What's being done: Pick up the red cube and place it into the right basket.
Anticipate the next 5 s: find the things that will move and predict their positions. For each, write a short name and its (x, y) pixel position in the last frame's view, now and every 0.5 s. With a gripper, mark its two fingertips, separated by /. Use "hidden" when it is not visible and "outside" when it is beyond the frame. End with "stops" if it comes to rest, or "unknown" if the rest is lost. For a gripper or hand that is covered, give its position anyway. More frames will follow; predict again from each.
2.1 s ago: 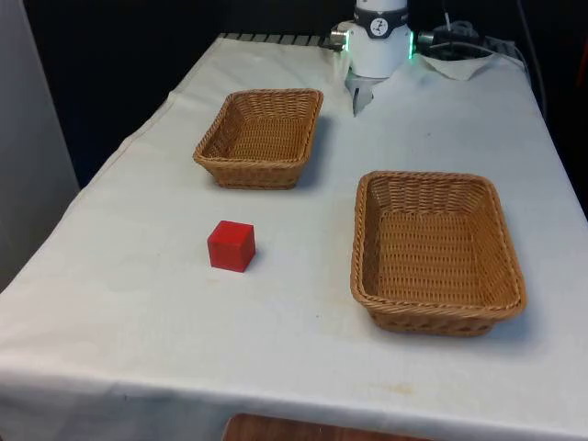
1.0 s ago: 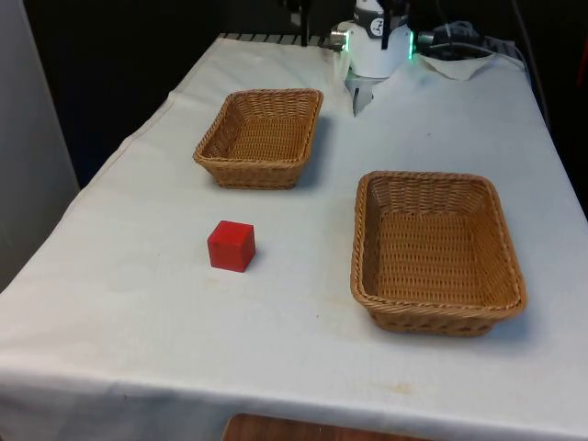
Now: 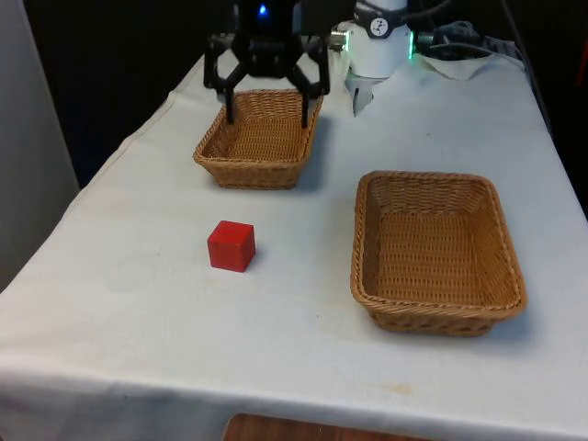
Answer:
gripper: (230, 123)/(304, 128) (221, 161)/(293, 166) (220, 181)/(290, 188) (217, 192)/(287, 199) (210, 220)/(279, 231) (199, 246)/(269, 258) (184, 242)/(252, 255) (168, 237)/(236, 251) (153, 232)/(219, 248) (153, 231)/(219, 246) (158, 231)/(223, 244)

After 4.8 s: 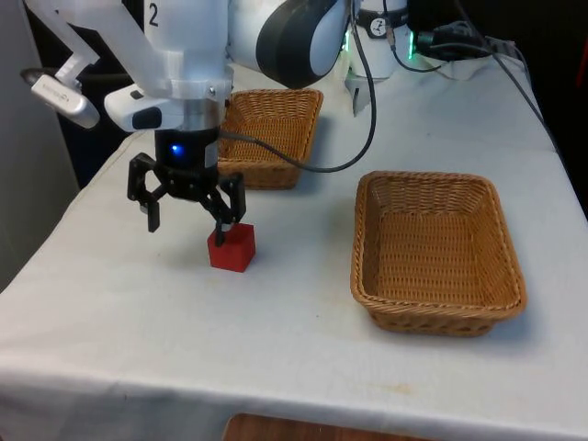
red cube: (231, 246) (233, 245) (236, 243) (237, 246) (237, 248) (237, 248) (237, 248) (237, 248) (237, 248) (236, 248) (235, 234)
gripper: (153, 231)/(219, 245) (165, 232)/(230, 242) (178, 243)/(236, 241) (180, 223)/(242, 228) (184, 214)/(249, 222) (191, 222)/(257, 224) (198, 229)/(265, 227) (204, 236)/(268, 232) (210, 243)/(264, 239) (215, 251)/(260, 246) (214, 238)/(257, 234)

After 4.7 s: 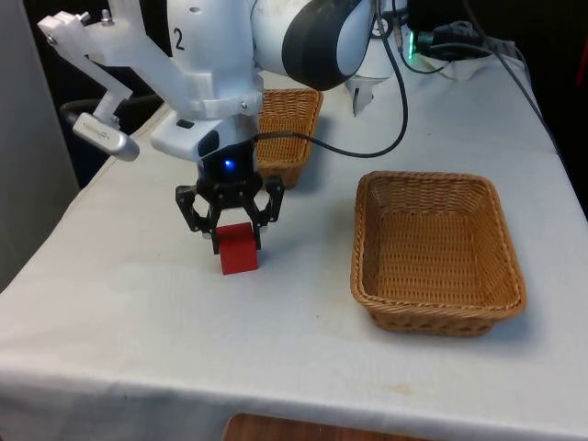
red cube: (236, 248) (234, 224) (231, 199) (226, 179) (224, 168) (226, 160) (227, 151) (218, 137) (210, 128) (204, 123) (202, 119)
gripper: (217, 254)/(258, 249) (213, 228)/(256, 224) (208, 202)/(253, 200) (203, 180)/(248, 179) (201, 170)/(246, 168) (203, 161)/(247, 159) (205, 152)/(248, 149) (196, 136)/(238, 134) (188, 127)/(229, 125) (184, 122)/(223, 122) (183, 118)/(220, 119)

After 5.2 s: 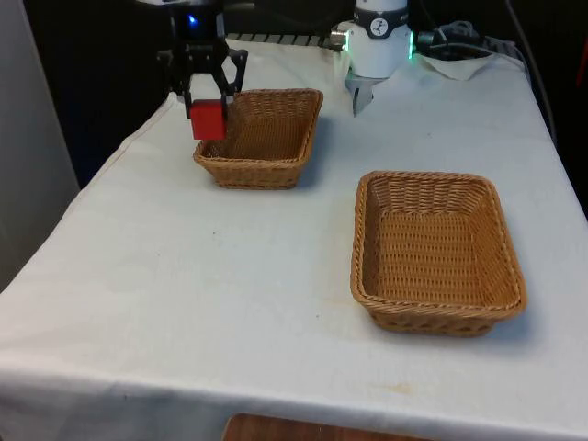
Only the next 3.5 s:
red cube: (208, 119) (226, 122) (237, 135) (242, 140) stops
gripper: (189, 118)/(225, 118) (209, 121)/(243, 120) (213, 125)/(250, 123) (211, 123)/(257, 121) (217, 116)/(271, 113) (235, 111)/(292, 107) (256, 107)/(315, 103) (276, 104)/(338, 99)

